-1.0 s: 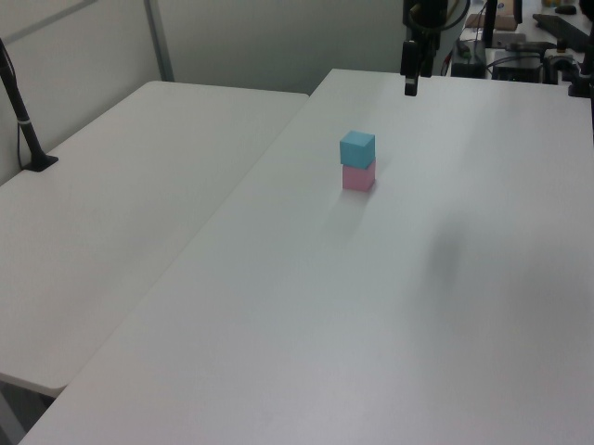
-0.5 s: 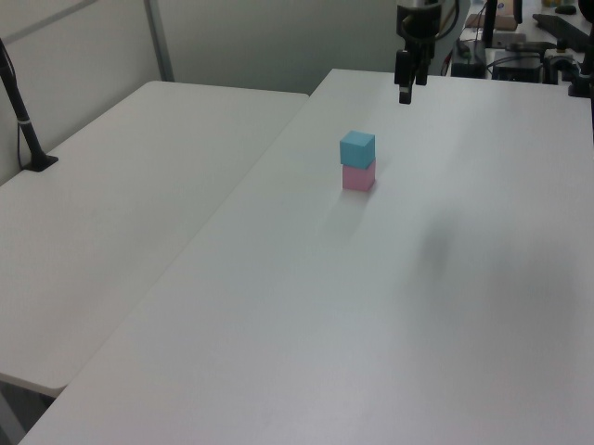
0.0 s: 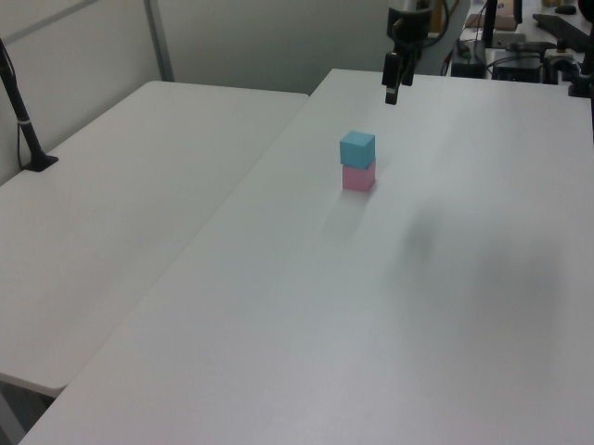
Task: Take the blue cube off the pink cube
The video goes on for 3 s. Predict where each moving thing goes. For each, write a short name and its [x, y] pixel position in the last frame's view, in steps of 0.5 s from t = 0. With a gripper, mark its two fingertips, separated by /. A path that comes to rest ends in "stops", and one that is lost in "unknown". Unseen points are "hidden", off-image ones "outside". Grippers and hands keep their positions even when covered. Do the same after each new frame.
blue cube: [357, 150] [357, 150] [357, 150] [356, 150] [350, 151] [335, 191] [331, 218]
gripper: [406, 87]/[391, 104] [378, 117]/[363, 135] [372, 129]/[357, 148] [365, 140]/[350, 155] [354, 141]/[344, 153] [341, 185]/[330, 198] [336, 198]/[323, 215]

